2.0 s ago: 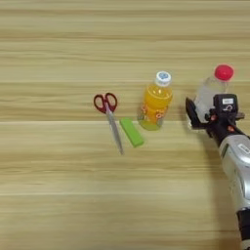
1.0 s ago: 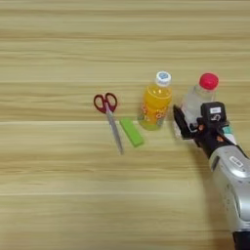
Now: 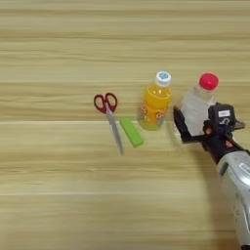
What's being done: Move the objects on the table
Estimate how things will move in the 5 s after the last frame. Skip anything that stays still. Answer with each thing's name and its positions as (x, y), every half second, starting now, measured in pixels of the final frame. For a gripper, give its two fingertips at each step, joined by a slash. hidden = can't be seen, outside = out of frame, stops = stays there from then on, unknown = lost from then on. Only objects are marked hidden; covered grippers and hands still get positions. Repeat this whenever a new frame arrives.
black robot gripper: (175, 107)/(216, 102) (181, 131)/(223, 126) (171, 145)/(212, 137) (144, 137)/(181, 122) (129, 140)/(162, 125) (126, 148)/(157, 133) (125, 147)/(156, 132) (124, 145)/(153, 130) (117, 147)/(147, 131) (116, 147)/(145, 130) (122, 142)/(144, 129)

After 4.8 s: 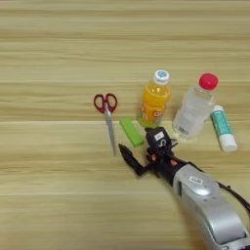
green rectangular block: (132, 132) (132, 132) (130, 131) (132, 132) (141, 115) (153, 94) (164, 73) (193, 75) (223, 77) (246, 83) (247, 104)
black robot gripper: (119, 144)/(145, 129) (127, 139)/(142, 130) (128, 139)/(139, 132) (129, 140)/(140, 133) (138, 123)/(150, 117) (149, 103)/(162, 97) (159, 82)/(175, 77) (187, 83)/(202, 79) (216, 84)/(228, 81) (239, 89)/(248, 87) (241, 109)/(248, 107)

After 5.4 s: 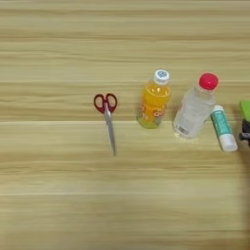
green rectangular block: (248, 115) (246, 121) (246, 124) (245, 126) stops
teal and white glue stick: (224, 129) (224, 129) (224, 129) (220, 128) (213, 128) (209, 128) stops
black robot gripper: (244, 120)/(248, 118) (240, 127)/(248, 124) (238, 129)/(248, 126) (235, 128)/(248, 126) (231, 122)/(248, 121) (226, 118)/(248, 117) (217, 117)/(248, 116) (208, 122)/(246, 120) (197, 134)/(235, 129) (195, 143)/(231, 137) (192, 141)/(228, 134)

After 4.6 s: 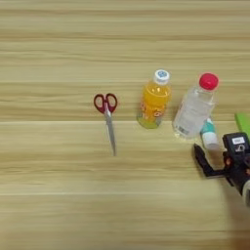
teal and white glue stick: (208, 128) (208, 128) (207, 128) (208, 128) (211, 128) (216, 127) (225, 115) (233, 98) (235, 74) (200, 69) (159, 81)
black robot gripper: (195, 144)/(230, 138) (192, 140)/(227, 133) (192, 136)/(226, 130) (198, 134)/(221, 130) (204, 134)/(221, 131) (210, 135)/(226, 132) (218, 124)/(235, 122) (225, 107)/(244, 106) (227, 84)/(248, 83) (192, 81)/(212, 78) (152, 95)/(172, 88)

